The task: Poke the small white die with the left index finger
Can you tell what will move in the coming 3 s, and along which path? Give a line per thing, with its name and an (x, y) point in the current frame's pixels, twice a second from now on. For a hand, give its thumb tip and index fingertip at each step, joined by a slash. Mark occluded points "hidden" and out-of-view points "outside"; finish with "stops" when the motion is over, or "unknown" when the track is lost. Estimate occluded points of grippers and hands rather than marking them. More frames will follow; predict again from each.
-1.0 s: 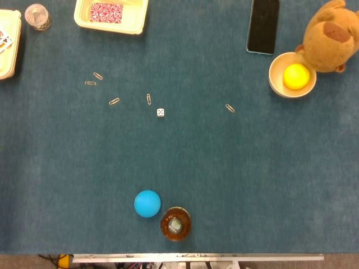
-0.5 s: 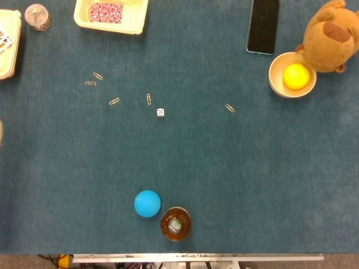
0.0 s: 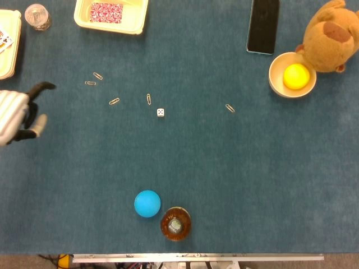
left robot hand: (44, 116)/(55, 87) (86, 128)/(104, 103) (116, 142)/(137, 114) (132, 143)/(152, 117) (141, 142)/(161, 117) (141, 136)/(160, 111) (137, 127)/(156, 100)

